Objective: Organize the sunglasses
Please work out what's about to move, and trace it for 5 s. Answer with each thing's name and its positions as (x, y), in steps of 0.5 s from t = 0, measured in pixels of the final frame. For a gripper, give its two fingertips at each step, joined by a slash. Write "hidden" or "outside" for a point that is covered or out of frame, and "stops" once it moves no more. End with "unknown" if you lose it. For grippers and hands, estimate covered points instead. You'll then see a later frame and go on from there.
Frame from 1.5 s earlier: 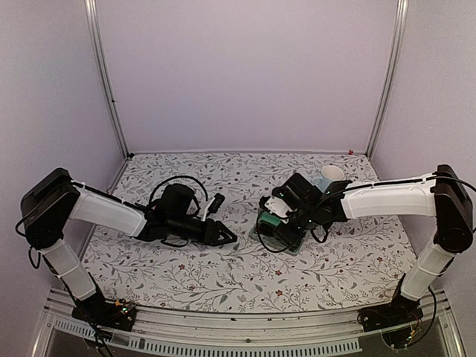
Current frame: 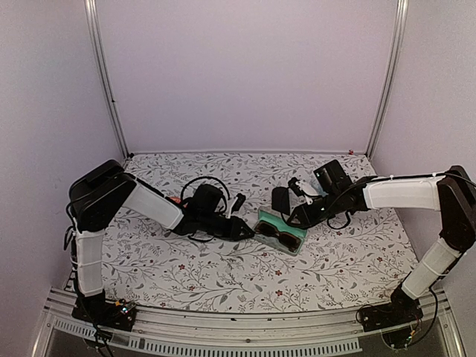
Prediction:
grey glasses case with green lining: (280, 231) (280, 232) (279, 234) (277, 235) (276, 235) (277, 234) hidden hidden hidden hidden (263, 233)
robot's left gripper: (249, 235)/(254, 235) (250, 233)/(253, 233) (250, 233)/(253, 233) (250, 231)/(252, 231) (251, 236)/(253, 236) (241, 240)/(245, 240) (233, 234)/(240, 235) (231, 234)/(239, 235) (230, 235)/(238, 235) (220, 223)/(230, 224) (217, 222)/(228, 224)
robot's right gripper: (288, 223)/(296, 220) (289, 226)/(294, 223) (286, 229)/(291, 226) (281, 235)/(287, 231) (270, 250)/(280, 243) (272, 252)/(294, 238) (277, 254)/(301, 238) (276, 247)/(295, 234) (270, 247)/(282, 235) (253, 266)/(269, 241) (256, 266)/(280, 245)

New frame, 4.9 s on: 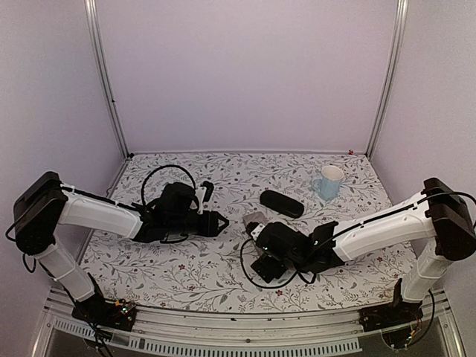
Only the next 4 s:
grey glasses case with green lining: (263, 234) (263, 231) (271, 227) stops
robot's left gripper: (217, 222)/(228, 223) (217, 222)/(229, 224) (215, 222)/(227, 223) (193, 207)/(213, 209) (147, 188)/(175, 188) (131, 176)/(158, 177) (127, 178)/(153, 179) stops
robot's right gripper: (256, 265)/(279, 242) (262, 255)/(289, 240) (288, 244)/(316, 234) (304, 227)/(333, 221) (319, 198)/(347, 196) (324, 182)/(353, 179) (332, 179)/(360, 177) stops

